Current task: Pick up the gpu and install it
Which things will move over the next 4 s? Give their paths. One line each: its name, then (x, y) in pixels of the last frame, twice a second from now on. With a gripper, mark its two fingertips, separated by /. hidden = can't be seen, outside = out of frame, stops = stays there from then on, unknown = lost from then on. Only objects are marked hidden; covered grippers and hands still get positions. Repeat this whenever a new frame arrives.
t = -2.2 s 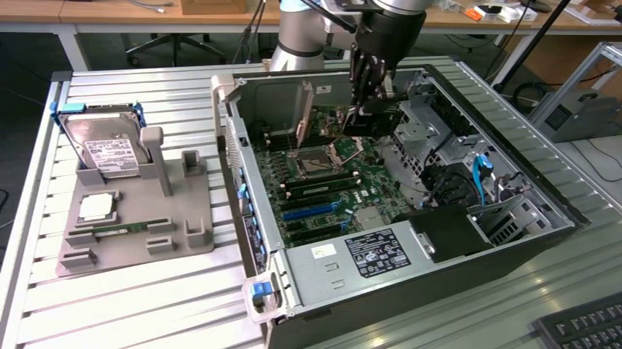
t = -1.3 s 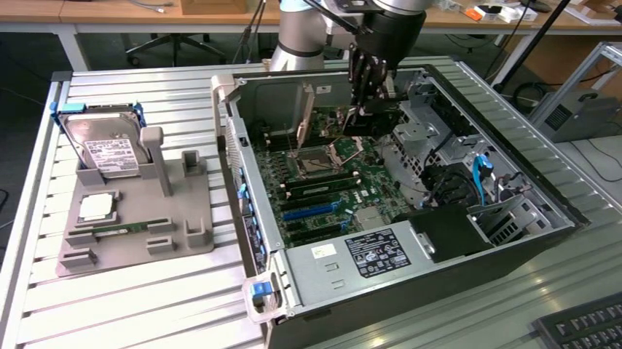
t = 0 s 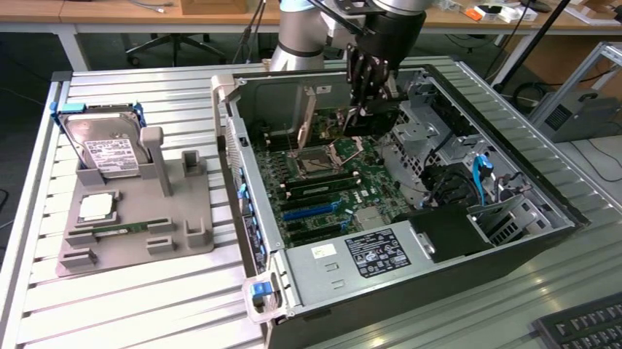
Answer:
graphics card with metal bracket: (347, 122) (346, 123) (346, 125) (345, 126) (343, 128) (342, 129) (341, 130) stops
gripper: (354, 114)/(358, 121) (354, 115)/(358, 122) (353, 116)/(357, 123) (352, 118)/(356, 125) (350, 120)/(354, 127) (349, 121)/(353, 129) (348, 122)/(352, 130) stops

